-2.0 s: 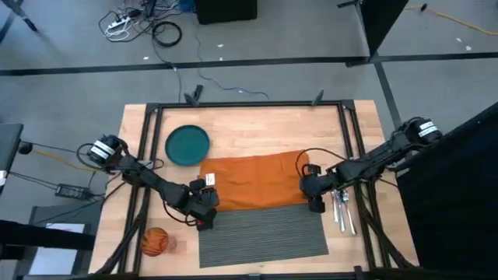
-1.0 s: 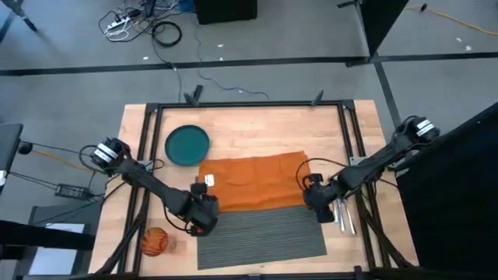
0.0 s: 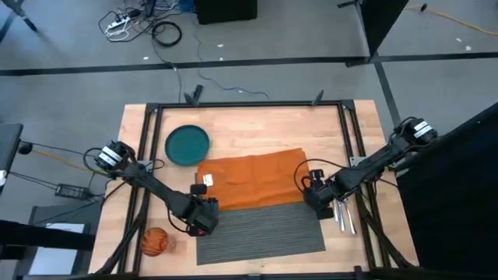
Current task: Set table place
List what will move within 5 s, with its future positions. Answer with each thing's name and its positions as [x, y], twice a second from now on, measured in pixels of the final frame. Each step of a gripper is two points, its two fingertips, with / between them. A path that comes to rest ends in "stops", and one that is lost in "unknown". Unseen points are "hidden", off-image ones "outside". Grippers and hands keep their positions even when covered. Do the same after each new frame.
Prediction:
left gripper: [205, 212]/[205, 207] [205, 211]/[205, 208] [206, 212]/[205, 209] [206, 207]/[205, 204] [207, 198]/[206, 195] [209, 184]/[208, 181] [209, 179]/[209, 176] [209, 176]/[208, 173] [207, 179]/[207, 172] [205, 184]/[205, 174] [205, 187]/[205, 177]
right gripper: [307, 202]/[304, 195] [304, 201]/[303, 198] [307, 201]/[307, 198] [309, 195]/[308, 192] [309, 184]/[308, 181] [302, 171]/[301, 168] [298, 167]/[298, 164] [298, 166]/[297, 163] [294, 177]/[294, 166] [303, 177]/[302, 164] [308, 172]/[308, 161]

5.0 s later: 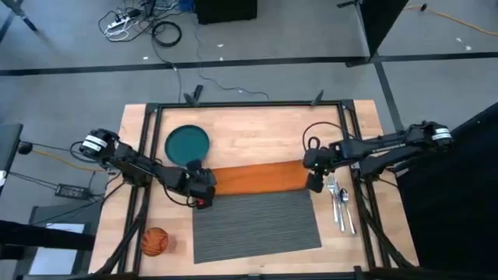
left gripper: [205, 187]/[205, 177] [210, 187]/[209, 178] [216, 187]/[213, 179] [224, 189]/[220, 181] [229, 190]/[226, 182] [232, 190]/[229, 183] [234, 190]/[232, 184] stops
right gripper: [308, 172]/[308, 161] [307, 172]/[307, 161] [307, 172]/[307, 161] [309, 170]/[309, 160] [311, 170]/[311, 159] [311, 170]/[311, 159] [311, 171]/[311, 159] [310, 173]/[311, 160] [309, 172]/[310, 164] [308, 170]/[308, 166] [297, 168]/[298, 165]

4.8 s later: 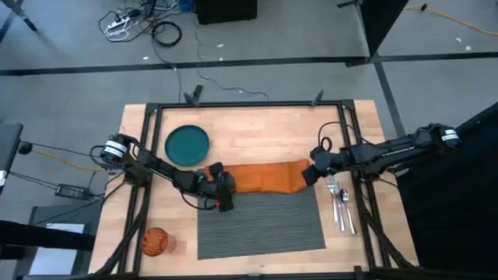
orange cloth napkin: [257, 177] [251, 176] [246, 176] [237, 177] [235, 177] stops
left gripper: [235, 190]/[233, 184] [236, 190]/[233, 184] [236, 190]/[233, 184] [231, 187]/[229, 181] [213, 183]/[210, 176] [210, 183]/[208, 176] [211, 183]/[208, 175] [216, 184]/[211, 174] [218, 184]/[211, 172] [210, 177]/[206, 170] [215, 182]/[210, 173]
right gripper: [306, 169]/[307, 166] [285, 167]/[286, 165] [266, 166]/[267, 164] [239, 169]/[240, 166] [227, 171]/[228, 169] [217, 174]/[217, 172] [217, 175]/[218, 171] [227, 176]/[229, 169] [237, 178]/[239, 167] [245, 178]/[246, 169] [250, 180]/[251, 170]

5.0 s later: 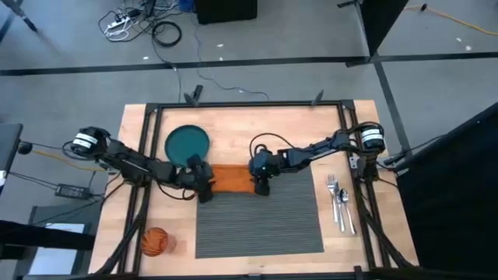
orange cloth napkin: [232, 179] [231, 178] [231, 178] [230, 178] [228, 181] [228, 194] [229, 208] [229, 214] [226, 219] [223, 217] [213, 208]
gray striped placemat: [257, 209] [253, 210] [253, 210] [252, 210] [250, 210] [250, 210] stops
left gripper: [215, 182]/[210, 173] [219, 183]/[213, 171] [214, 187]/[211, 174] [210, 189]/[209, 177] [208, 188]/[207, 184] [210, 207]/[209, 204] [212, 226]/[210, 223] [216, 233]/[214, 228] [232, 236]/[230, 226] [252, 219]/[254, 212] [248, 212]/[249, 204]
right gripper: [250, 180]/[251, 170] [256, 178]/[257, 169] [265, 185]/[265, 176] [271, 191]/[272, 182] [270, 192]/[270, 183] [270, 191]/[270, 183] [270, 191]/[271, 183] [270, 191]/[271, 183] [269, 191]/[271, 183] [269, 192]/[271, 184] [269, 198]/[270, 190]

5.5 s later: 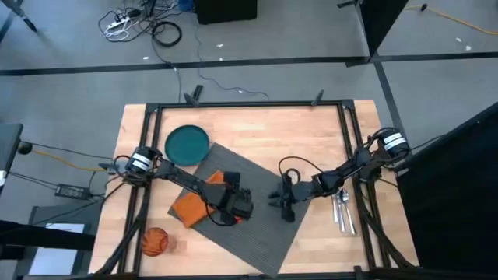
orange cloth napkin: [202, 199] [202, 198] [205, 193] [208, 196] [209, 201] [209, 205] [208, 205] [212, 201] [212, 200] [209, 200] [208, 199]
gray striped placemat: [244, 206] [244, 206] [249, 205] [251, 204] [253, 203] [253, 202] [251, 202] [254, 190] stops
left gripper: [244, 204]/[244, 197] [245, 199]/[246, 192] [248, 194]/[249, 187] [248, 203]/[249, 196] [247, 216]/[247, 209] [245, 222]/[246, 215] [244, 219]/[245, 212] [249, 215]/[250, 208] [249, 207]/[250, 200] [246, 194]/[247, 187] [241, 192]/[242, 185]
right gripper: [268, 204]/[268, 196] [269, 212]/[269, 204] [274, 215]/[272, 206] [280, 207]/[279, 198] [287, 197]/[287, 188] [292, 196]/[292, 186] [294, 207]/[293, 198] [294, 191]/[293, 182] [290, 193]/[289, 184] [280, 199]/[279, 191] [280, 199]/[279, 191]

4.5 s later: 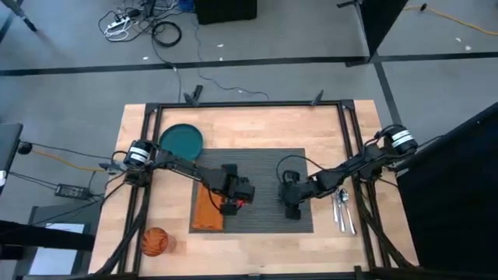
silver fork: [333, 198] [333, 198] [333, 198] [333, 198] [333, 198] [333, 197] hidden [286, 163] [282, 161] [279, 160] [277, 162]
left gripper: [246, 194]/[247, 187] [241, 192]/[242, 185] [245, 195]/[246, 188] [252, 198]/[252, 191] [256, 199]/[256, 192] [256, 199]/[256, 192] [258, 199]/[258, 192] [271, 196]/[268, 188] [280, 182]/[275, 173] [281, 174]/[277, 167] [280, 173]/[277, 168]
right gripper: [280, 199]/[279, 191] [280, 199]/[279, 191] [292, 196]/[291, 187] [308, 190]/[310, 183] [320, 185]/[326, 180] [321, 184]/[325, 180] [312, 181]/[314, 178] [291, 172]/[293, 169] [280, 164]/[281, 161] [280, 163]/[282, 160] [284, 165]/[286, 160]

